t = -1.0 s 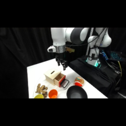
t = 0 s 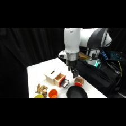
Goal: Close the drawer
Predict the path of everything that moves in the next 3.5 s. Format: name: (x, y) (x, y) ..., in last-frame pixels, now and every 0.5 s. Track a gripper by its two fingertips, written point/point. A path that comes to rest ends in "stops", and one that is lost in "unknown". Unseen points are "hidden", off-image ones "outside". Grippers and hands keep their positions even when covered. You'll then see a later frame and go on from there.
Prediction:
wooden drawer with red front and black handle: (60, 80) (60, 80) (60, 80) (60, 80) (60, 80) (58, 79) (54, 77) (54, 77)
robot gripper: (69, 71)/(74, 78) (74, 74)/(77, 82) (72, 78)/(73, 84) (69, 83)/(69, 86) (65, 84)/(65, 85) (61, 82)/(60, 83) (57, 79)/(56, 81) (56, 77)/(55, 78)

